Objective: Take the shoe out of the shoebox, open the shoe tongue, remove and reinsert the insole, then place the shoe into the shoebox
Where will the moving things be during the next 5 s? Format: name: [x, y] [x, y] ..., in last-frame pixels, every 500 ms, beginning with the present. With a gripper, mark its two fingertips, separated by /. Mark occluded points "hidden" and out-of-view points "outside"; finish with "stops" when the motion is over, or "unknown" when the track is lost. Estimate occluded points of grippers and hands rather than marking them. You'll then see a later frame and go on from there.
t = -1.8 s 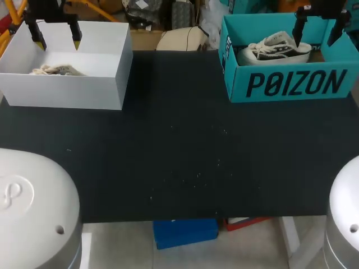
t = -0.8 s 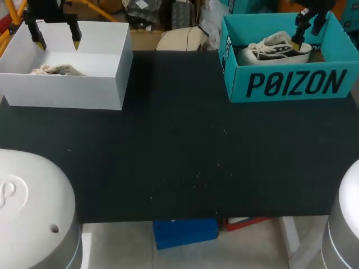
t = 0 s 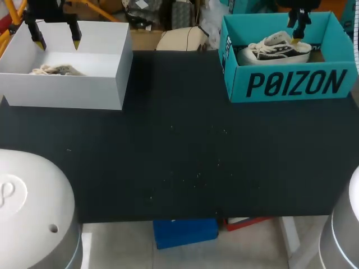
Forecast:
black and cream sneaker: [275, 52] [275, 52] [275, 52] [275, 52] [276, 50] [282, 42] [287, 34] [287, 20] [261, 18] [220, 53] [195, 92]
robot's right gripper: [292, 43]/[290, 29] [287, 45]/[286, 35] [284, 51]/[283, 44] [281, 57]/[280, 50] [278, 64]/[276, 57] [279, 57]/[279, 57] [290, 40]/[290, 40] [293, 22]/[293, 21] [268, 21]/[268, 20] [219, 59]/[219, 59] [190, 105]/[190, 105]

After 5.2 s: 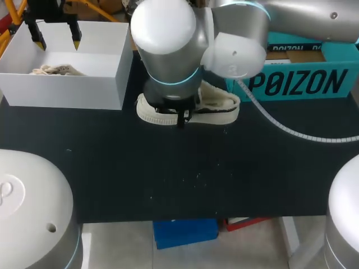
black and cream sneaker: [188, 105] [178, 132] [176, 148] stops
robot's right gripper: [187, 115]/[187, 114] [177, 141]/[177, 140] [175, 155]/[176, 146] [170, 149]/[171, 121] [186, 140]/[182, 112] [205, 142]/[200, 113] [207, 142]/[202, 113] [211, 145]/[207, 117] [212, 143]/[212, 117] [212, 157]/[214, 133] [213, 155]/[215, 133]

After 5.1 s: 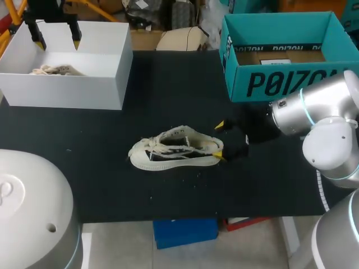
robot's left gripper: [46, 48]/[75, 48] [46, 48]/[75, 48] [46, 48]/[75, 48] [46, 48]/[75, 48] [56, 43]/[87, 43] [92, 62]/[122, 63] [98, 64]/[129, 66] [101, 72]/[133, 75] [135, 82]/[167, 87] [151, 98]/[183, 101] [150, 102]/[183, 105]
robot's right gripper: [213, 155]/[215, 133] [211, 158]/[213, 137] [206, 162]/[208, 140] stops

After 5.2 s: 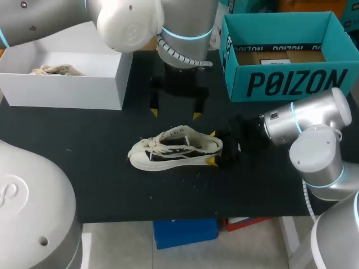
robot's left gripper: [158, 113]/[190, 116] [167, 134]/[197, 138] [167, 135]/[196, 141] [163, 141]/[190, 148] [162, 141]/[188, 148] [171, 144]/[180, 146] [176, 140]/[176, 140] [173, 134]/[173, 134] [159, 142]/[160, 142] [138, 144]/[154, 147] [138, 134]/[166, 141]

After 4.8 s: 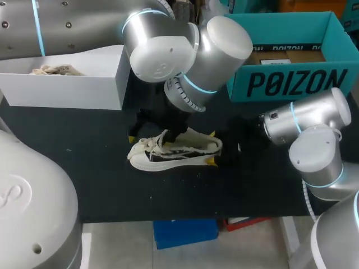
robot's left gripper: [131, 139]/[158, 143] [147, 130]/[172, 140] [152, 133]/[160, 136] [156, 135]/[157, 135] [147, 145]/[148, 146] [137, 150]/[149, 152] [122, 157]/[150, 158] [142, 133]/[163, 137] [179, 127]/[179, 127] [183, 127]/[183, 127] [183, 126]/[183, 126]

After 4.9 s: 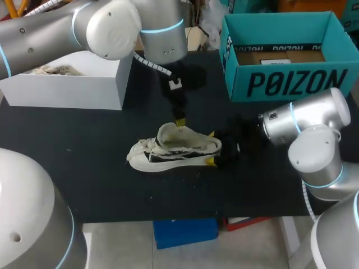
robot's left gripper: [183, 126]/[183, 126] [188, 126]/[188, 126] [187, 129]/[187, 129] [187, 140]/[187, 140] [189, 145]/[189, 145] [187, 146]/[187, 146] [186, 154]/[186, 154] [188, 161]/[188, 161] [189, 163]/[189, 163] [186, 159]/[188, 165] [183, 158]/[185, 164]

